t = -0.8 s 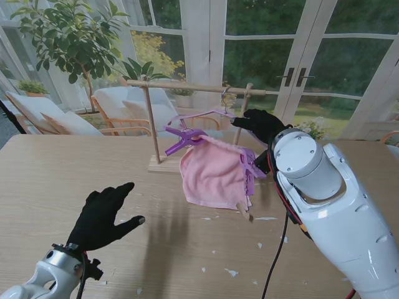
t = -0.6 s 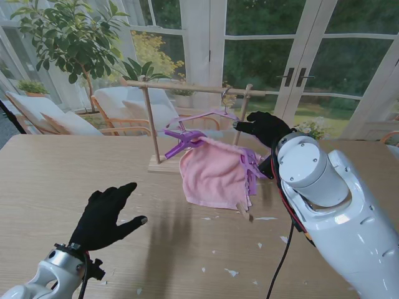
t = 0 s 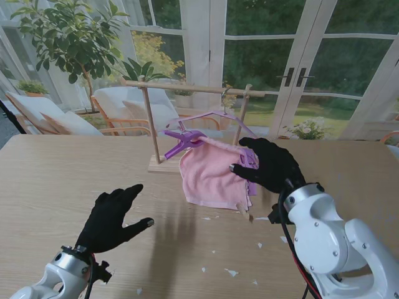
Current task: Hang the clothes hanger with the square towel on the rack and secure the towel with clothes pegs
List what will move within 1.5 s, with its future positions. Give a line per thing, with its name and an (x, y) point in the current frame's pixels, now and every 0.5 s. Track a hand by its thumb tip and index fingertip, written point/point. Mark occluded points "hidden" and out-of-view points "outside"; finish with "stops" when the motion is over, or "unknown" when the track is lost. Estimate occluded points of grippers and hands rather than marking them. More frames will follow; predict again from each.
left robot hand: (152, 222)/(142, 186) (153, 228)/(143, 192) (160, 230)/(155, 198) (160, 230)/(158, 197)
right robot hand: (231, 168)/(240, 141) (195, 224)/(196, 193) (187, 237)/(186, 207) (187, 234)/(185, 203)

